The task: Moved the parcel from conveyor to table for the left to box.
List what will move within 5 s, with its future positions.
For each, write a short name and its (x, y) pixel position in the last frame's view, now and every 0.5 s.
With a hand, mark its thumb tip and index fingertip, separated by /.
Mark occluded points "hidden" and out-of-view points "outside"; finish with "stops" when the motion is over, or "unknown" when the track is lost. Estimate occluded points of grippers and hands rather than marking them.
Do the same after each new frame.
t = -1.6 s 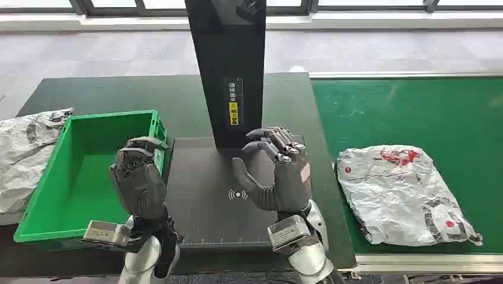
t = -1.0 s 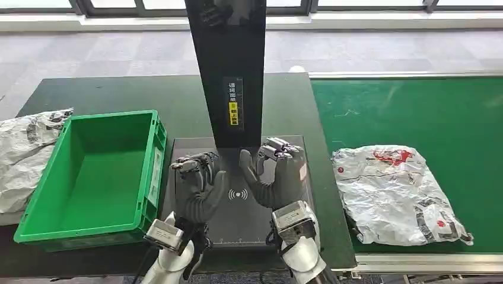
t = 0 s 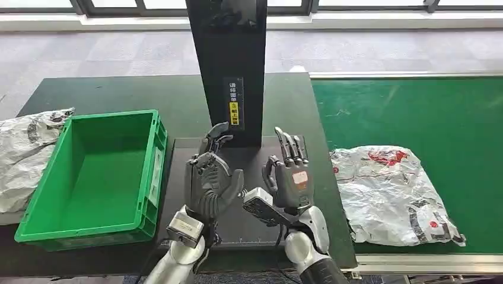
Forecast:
white mailer with red and black print: (389, 196) (389, 196) (389, 196) (386, 197) (385, 196) (383, 198) (383, 199) (385, 197) (360, 198) (310, 185) (293, 190)
left robot hand: (239, 171)/(228, 124) (238, 171)/(218, 119) (238, 170)/(211, 116) (238, 172)/(212, 117) (238, 174)/(212, 120) (237, 177)/(210, 122) (237, 177)/(210, 122) (237, 177)/(210, 122) (237, 176)/(210, 123) (239, 173)/(212, 121) (241, 171)/(215, 117)
right robot hand: (272, 158)/(277, 128) (340, 181)/(360, 151) (391, 200)/(421, 173) (367, 206)/(389, 185) (351, 208)/(368, 194) (345, 202)/(362, 192) (343, 198)/(361, 191) (335, 191)/(355, 186) (330, 180)/(343, 176) (303, 171)/(312, 166) (275, 174)/(281, 168)

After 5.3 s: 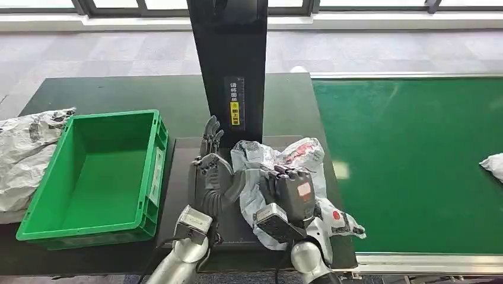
white mailer with red and black print: (289, 194) (289, 194) (289, 192) (286, 189) (294, 180) (320, 180) (329, 184) (311, 187) (297, 191) (294, 193) (293, 194)
crumpled grey mailer: (495, 167) (494, 169) (492, 170) (491, 172) (489, 175) (488, 178) (486, 180) (484, 184) (481, 187) (479, 189) (475, 191)
right robot hand: (265, 177)/(270, 171) (263, 179)/(270, 172) (259, 174)/(266, 168) (262, 172)/(271, 164) (288, 166)/(299, 164) (319, 166)/(331, 172) (329, 169)/(341, 177) (311, 169)/(323, 173) (291, 171)/(303, 169) (282, 171)/(294, 167) (279, 171)/(291, 167)

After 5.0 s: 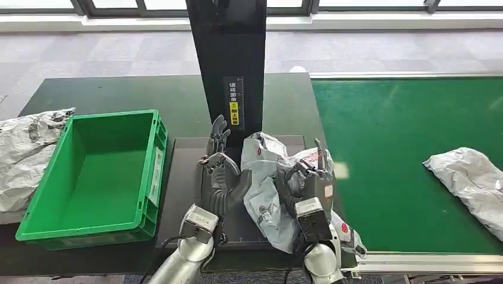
white mailer with red and black print: (293, 194) (292, 193) (294, 193) (295, 196) (296, 199) (297, 202) (296, 203) (295, 205) (295, 207) (292, 210) (291, 211)
crumpled grey mailer: (475, 191) (471, 195) (467, 197) (463, 198) (458, 199) (454, 200) (450, 200) (446, 200) (441, 200) (436, 200) (431, 200)
left robot hand: (248, 170)/(222, 115) (248, 171)/(223, 115) (248, 171)/(223, 115) (250, 173)/(226, 116) (252, 174)/(229, 117) (257, 181)/(238, 124) (277, 205)/(270, 158) (297, 229)/(303, 192) (310, 245)/(320, 217) (305, 245)/(314, 217) (304, 245)/(312, 216)
right robot hand: (279, 171)/(291, 167) (279, 171)/(289, 167) (283, 172)/(294, 169) (292, 169)/(309, 155) (301, 166)/(325, 141) (312, 163)/(344, 130) (329, 163)/(375, 133) (347, 163)/(407, 136) (360, 161)/(428, 139) (367, 162)/(428, 140) (367, 162)/(428, 140)

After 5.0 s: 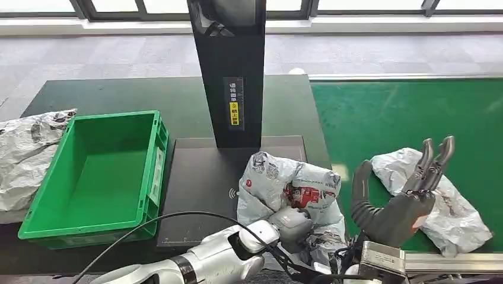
white mailer with red and black print: (291, 211) (285, 199) (248, 146) (174, 132) (100, 138) (94, 144) (119, 152) (142, 158) stops
crumpled grey mailer: (431, 200) (424, 199) (413, 196) (409, 197) (404, 198) (398, 198) (393, 198) (387, 198) (381, 198) (375, 198) (369, 198)
left robot hand: (304, 245)/(312, 216) (291, 219)/(292, 191) (223, 122)/(199, 101) (152, 112)/(122, 105) (77, 121)/(52, 127) (68, 126)/(49, 133) (82, 129)/(46, 120) (99, 129)/(47, 105) (124, 125)/(80, 91) (144, 121)/(107, 79) (146, 120)/(109, 78)
right robot hand: (367, 162)/(428, 140) (369, 162)/(432, 140) (376, 165)/(442, 144) (380, 165)/(446, 146) (382, 165)/(449, 145) (383, 164)/(450, 145) (383, 164)/(450, 144) (385, 171)/(449, 149) (401, 203)/(447, 171) (408, 227)/(440, 191) (383, 220)/(406, 199)

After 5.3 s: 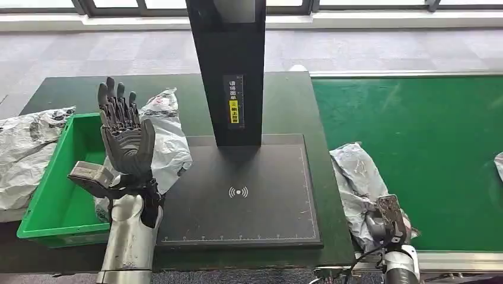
crumpled grey mailer: (366, 198) (373, 192) (380, 186) (387, 180) (312, 176) (280, 181) (279, 191) (278, 194) (278, 201) (279, 208) (280, 209)
flat white mailer with red logo: (500, 165) (499, 168) (497, 171) (496, 173) (494, 180) (492, 185) (490, 189) (489, 193) (487, 196) (486, 198) (483, 200)
left robot hand: (148, 120)/(110, 77) (150, 121)/(113, 78) (151, 121)/(115, 78) (153, 122)/(118, 79) (153, 122)/(118, 79) (153, 122)/(118, 80) (152, 122)/(118, 81) (152, 122)/(118, 81) (153, 123)/(119, 81) (156, 124)/(123, 81) (200, 138)/(176, 91)
right robot hand: (368, 217)/(385, 204) (376, 211)/(395, 200) (385, 206)/(406, 195) (393, 200)/(416, 191) (328, 196)/(341, 178) (299, 193)/(307, 165) (293, 190)/(299, 151) (294, 187)/(306, 146) (293, 185)/(310, 145) (299, 183)/(327, 143) (355, 176)/(396, 141)

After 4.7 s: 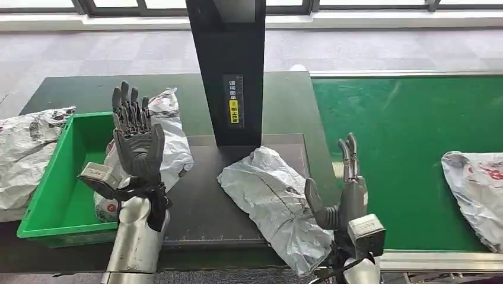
crumpled grey mailer: (280, 209) (280, 209) (280, 209) (284, 211) (286, 216) (247, 184) (209, 151) (171, 127) (136, 137) (108, 145) (104, 133)
flat white mailer with red logo: (485, 199) (482, 200) (479, 200) (475, 201) (472, 202) (468, 201) (464, 201) (460, 201) (455, 201) (450, 201) (446, 201)
left robot hand: (158, 124)/(125, 81) (229, 147)/(211, 97) (284, 179)/(281, 134) (299, 229)/(309, 198) (297, 239)/(308, 213) (265, 202)/(266, 177) (233, 166)/(224, 141) (199, 136)/(182, 112) (159, 134)/(139, 118) (126, 132)/(102, 121) (118, 128)/(94, 115)
right robot hand: (309, 180)/(342, 140) (385, 173)/(432, 142) (390, 177)/(444, 148) (391, 173)/(445, 144) (389, 173)/(442, 144) (387, 174)/(438, 146) (385, 175)/(434, 147) (382, 176)/(431, 148) (379, 179)/(427, 148) (376, 181)/(424, 149) (373, 182)/(423, 150)

